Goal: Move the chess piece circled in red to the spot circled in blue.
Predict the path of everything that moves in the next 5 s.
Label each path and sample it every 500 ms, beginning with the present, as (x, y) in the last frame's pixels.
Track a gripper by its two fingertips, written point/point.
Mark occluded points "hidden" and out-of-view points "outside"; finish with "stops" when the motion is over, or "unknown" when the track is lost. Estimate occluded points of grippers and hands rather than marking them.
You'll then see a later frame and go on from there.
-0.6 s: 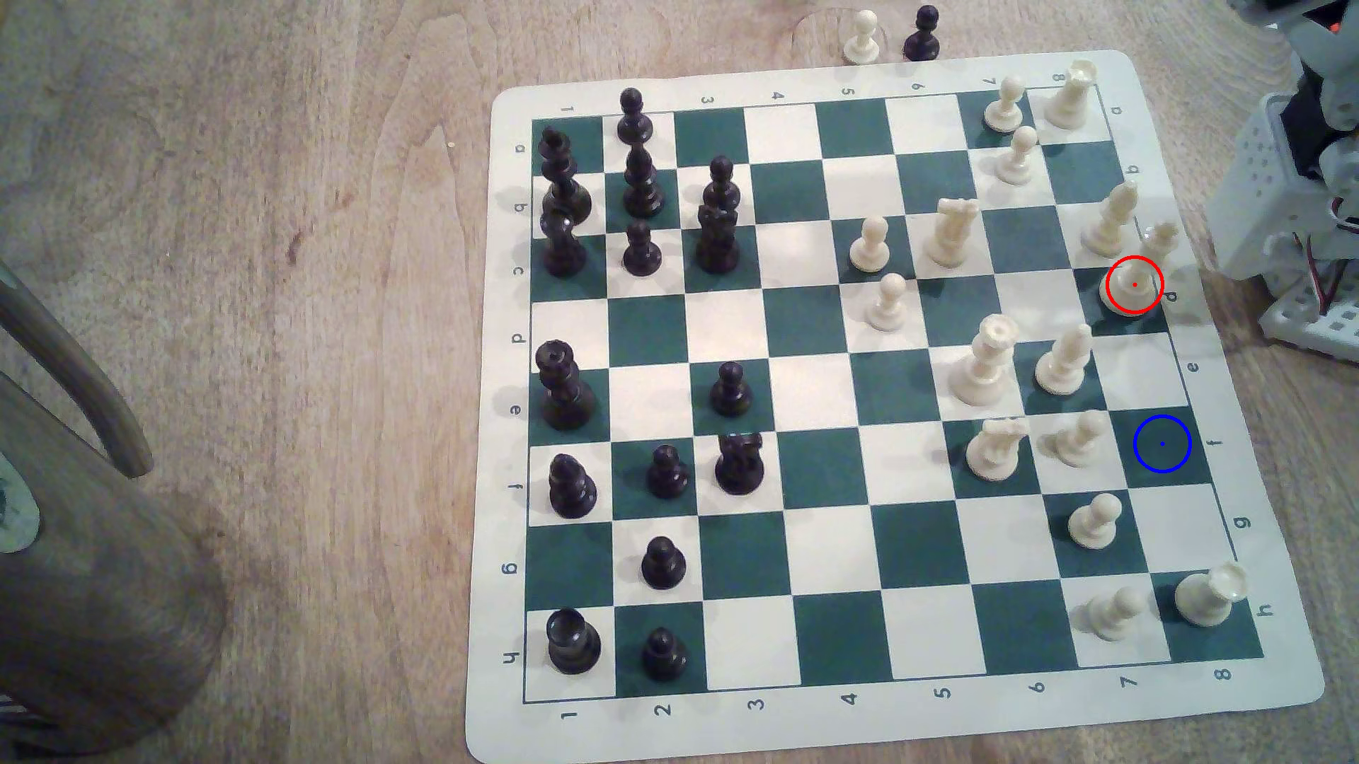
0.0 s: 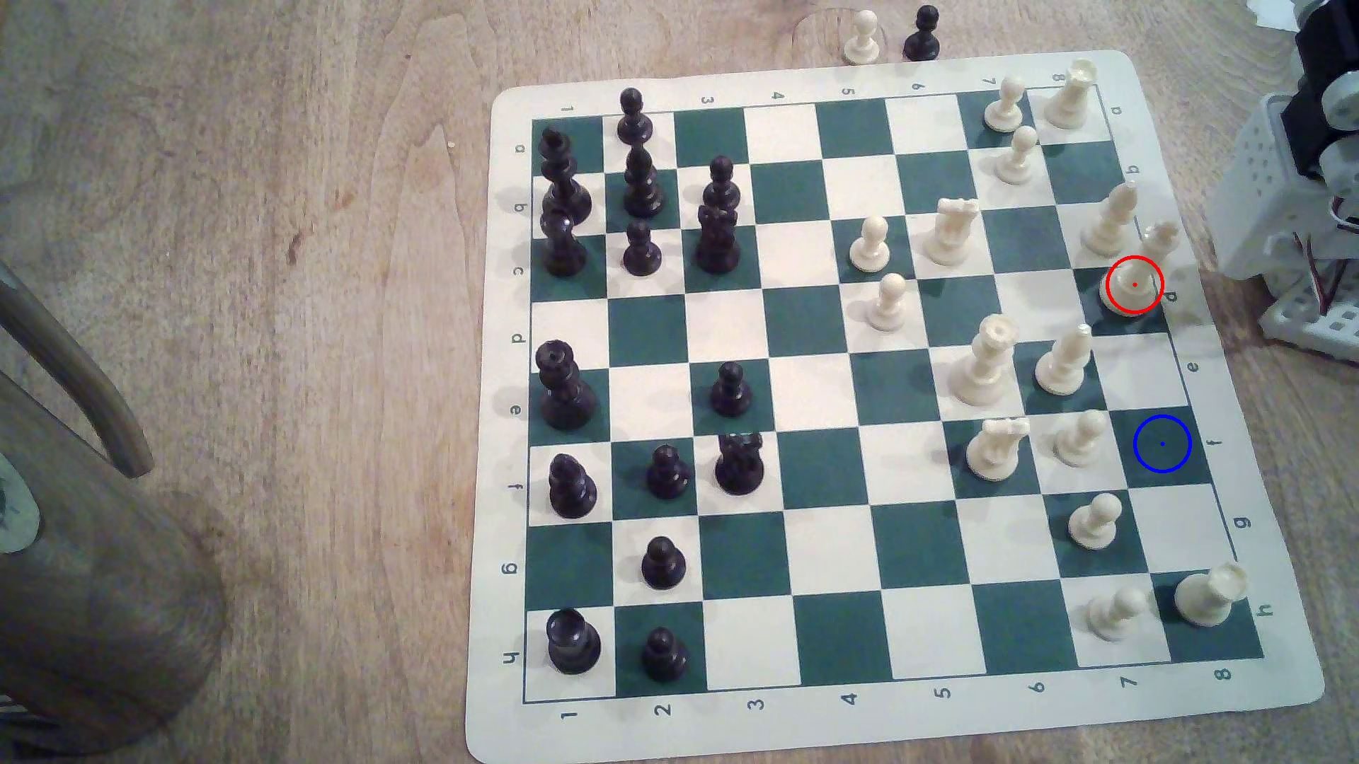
white chess king: (1140, 272) (1140, 272) (1140, 272) (1140, 272) (1140, 272) (1140, 272) (1140, 272) (1140, 272) (1145, 271) (1157, 308) (1168, 369)
gripper: outside outside outside (1051, 78)/(1051, 78) (1143, 245)/(1142, 222) (1146, 266)/(1143, 232) (1164, 273)/(1161, 238) (1174, 281)/(1170, 248) (1178, 285)/(1176, 268) (1162, 270)/(1157, 252) (1176, 376)/(1167, 357)

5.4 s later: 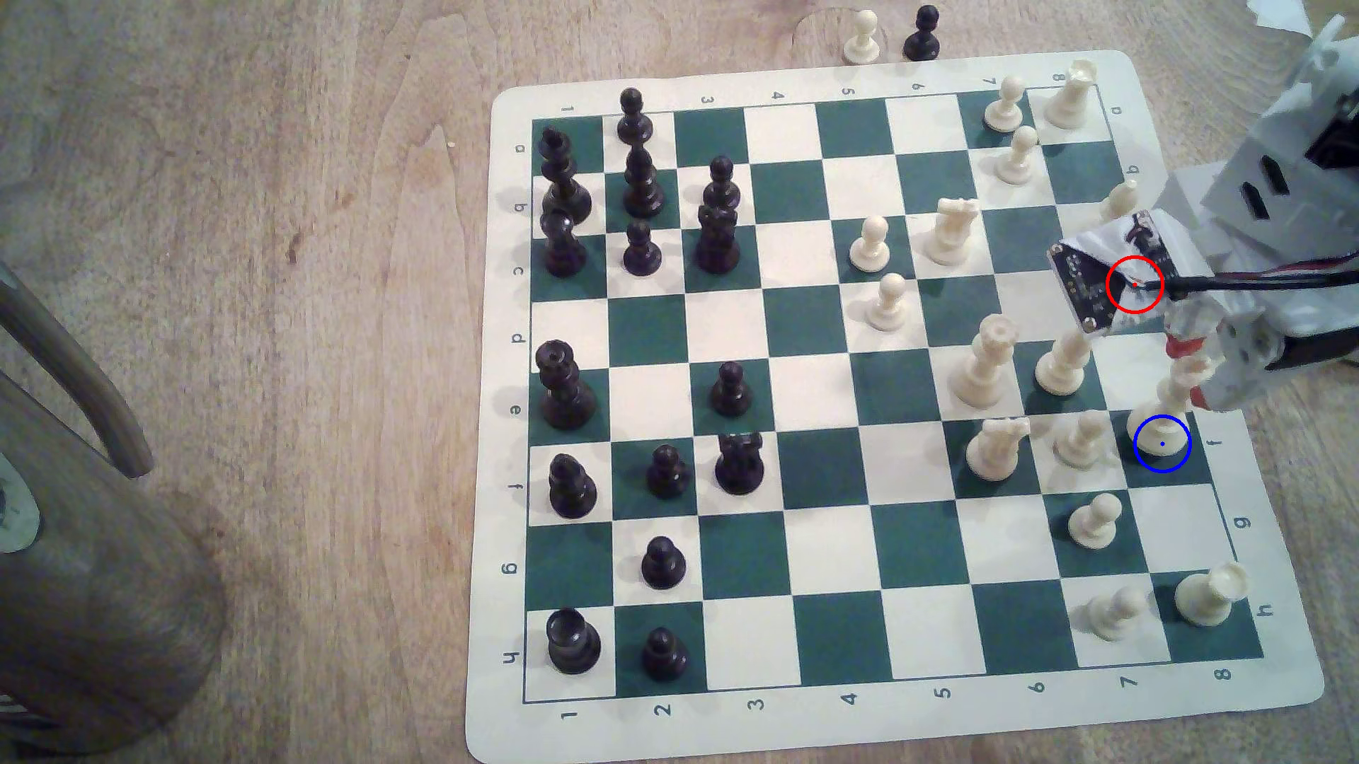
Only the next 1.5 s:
gripper: (1180, 414)/(1170, 395) (1178, 420)/(1168, 401) (1181, 435)/(1170, 416) (1137, 372)/(1113, 313)

